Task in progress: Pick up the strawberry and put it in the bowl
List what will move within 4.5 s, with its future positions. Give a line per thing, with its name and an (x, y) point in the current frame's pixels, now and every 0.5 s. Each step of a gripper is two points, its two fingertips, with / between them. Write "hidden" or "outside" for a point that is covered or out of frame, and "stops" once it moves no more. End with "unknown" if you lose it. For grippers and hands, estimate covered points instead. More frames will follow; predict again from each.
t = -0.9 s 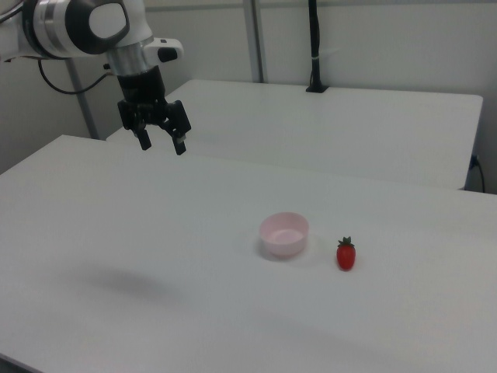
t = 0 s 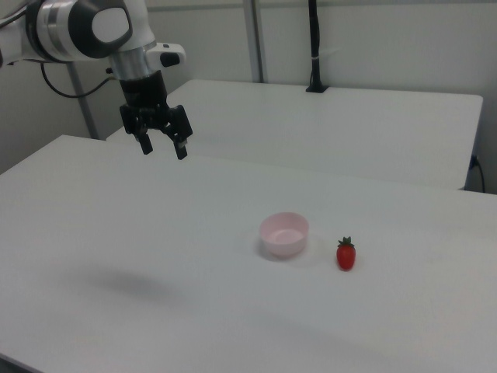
red strawberry: (346, 255) (346, 255) (346, 255) (346, 255) (346, 255) (346, 255) (348, 250) (330, 243) (292, 235) (277, 233)
gripper: (181, 157)/(150, 153) (217, 162)/(185, 156) (270, 190)/(239, 180) (312, 207)/(282, 195) (347, 234)/(318, 220) (358, 262)/(331, 247) (355, 264)/(342, 257) (351, 236)/(338, 230) (290, 226)/(274, 220) (253, 199)/(224, 191)

